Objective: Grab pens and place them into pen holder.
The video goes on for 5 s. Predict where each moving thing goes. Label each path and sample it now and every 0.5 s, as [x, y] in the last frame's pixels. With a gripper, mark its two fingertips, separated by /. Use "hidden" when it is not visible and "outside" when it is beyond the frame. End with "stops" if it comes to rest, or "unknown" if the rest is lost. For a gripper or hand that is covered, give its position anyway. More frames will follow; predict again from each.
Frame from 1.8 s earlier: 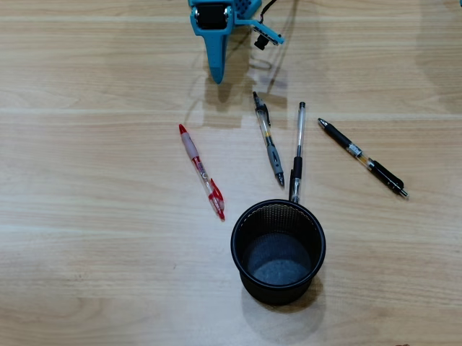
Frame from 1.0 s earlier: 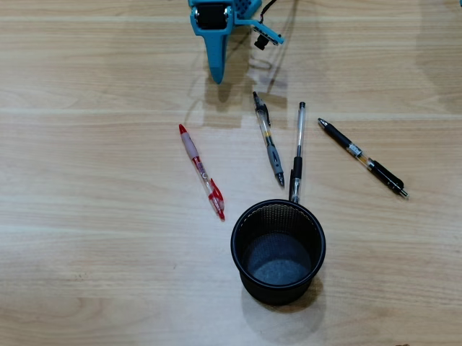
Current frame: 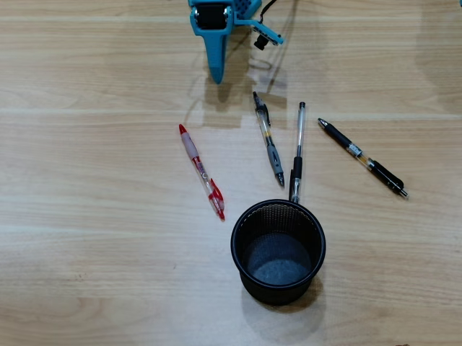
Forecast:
red pen: [202, 172] [202, 172] [202, 172] [202, 172] [202, 172] [202, 172] [202, 172] [202, 172] [202, 172] [202, 172] [199, 149]
blue robot gripper: [218, 84]/[219, 81] [218, 84]/[219, 81] [213, 78]/[214, 76] [209, 106]/[213, 104] [203, 130]/[211, 127] [190, 137]/[207, 133] [193, 157]/[216, 150] [195, 178]/[224, 167] [188, 173]/[215, 165] [182, 169]/[205, 164] [185, 150]/[204, 146]

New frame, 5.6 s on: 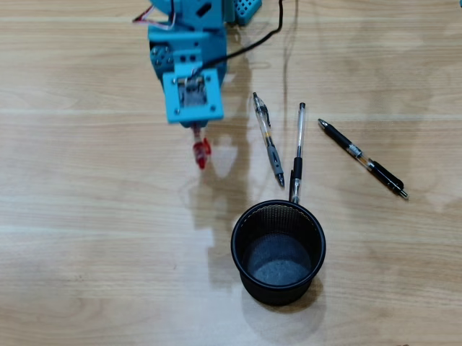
red pen: [195, 121] [226, 162] [258, 202] [281, 236] [273, 243] [265, 250] stops
blue robot gripper: [188, 127]/[203, 125] [218, 168]/[235, 166] [249, 209]/[267, 207] [272, 231]/[291, 228] [265, 176]/[278, 174] [257, 121]/[266, 120] [265, 107]/[273, 105] [271, 111]/[283, 108] [260, 144]/[286, 135] [252, 146]/[279, 139] [261, 143]/[274, 140]

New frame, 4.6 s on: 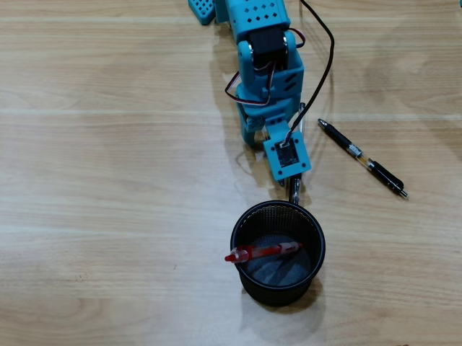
gray-grip pen: [269, 139] [268, 140] [266, 138] [284, 163] [302, 188] [297, 222] [270, 248] [254, 263] stops
blue robot gripper: [250, 146]/[278, 139] [263, 143]/[274, 140] [261, 144]/[274, 141] [277, 171]/[292, 167] [293, 197]/[311, 193] [302, 220]/[320, 215] [309, 212]/[322, 210] [313, 196]/[323, 196] [309, 168]/[319, 166] [301, 149]/[313, 146] [280, 163]/[308, 154]

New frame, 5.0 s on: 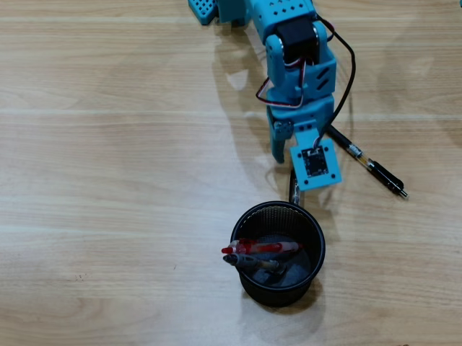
clear capped pen: [298, 155] [298, 155] [299, 153] [309, 145] [322, 140] [316, 170] [298, 219] [284, 256] [270, 270] stops
blue robot gripper: [280, 163]/[308, 154] [287, 185]/[310, 172] [294, 176]/[309, 169] [308, 165]/[322, 160] [321, 159]/[339, 152] [315, 182]/[336, 178] [296, 223]/[320, 218] [288, 234]/[319, 228] [341, 187]/[348, 187] [391, 130]/[398, 125] [351, 137]/[371, 121]

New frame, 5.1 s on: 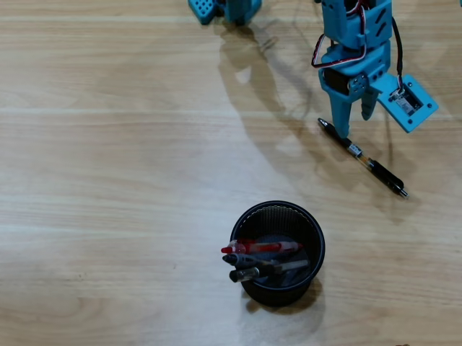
black click pen: [363, 158] [363, 158] [363, 158] [367, 153] [356, 134] [339, 135] [308, 182] [297, 220] [290, 253] [287, 272] [287, 272]
blue robot gripper: [343, 138]/[366, 120] [348, 156]/[369, 139] [348, 166]/[367, 150] [358, 159]/[368, 150] [344, 137]/[356, 130] [319, 141]/[337, 133] [290, 195]/[312, 190] [289, 200]/[307, 198] [295, 191]/[307, 191] [284, 154]/[291, 155] [258, 94]/[261, 95]

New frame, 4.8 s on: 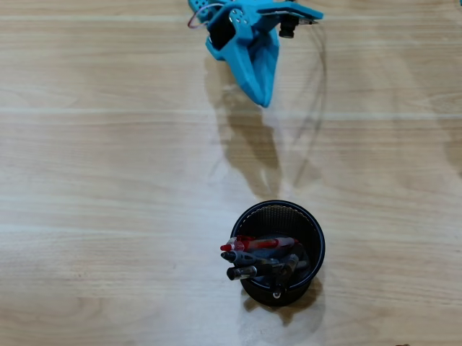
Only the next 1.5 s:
blue robot gripper: [263, 106]/[267, 107] [250, 77]/[253, 76] [230, 81]/[232, 80] [214, 84]/[216, 82]

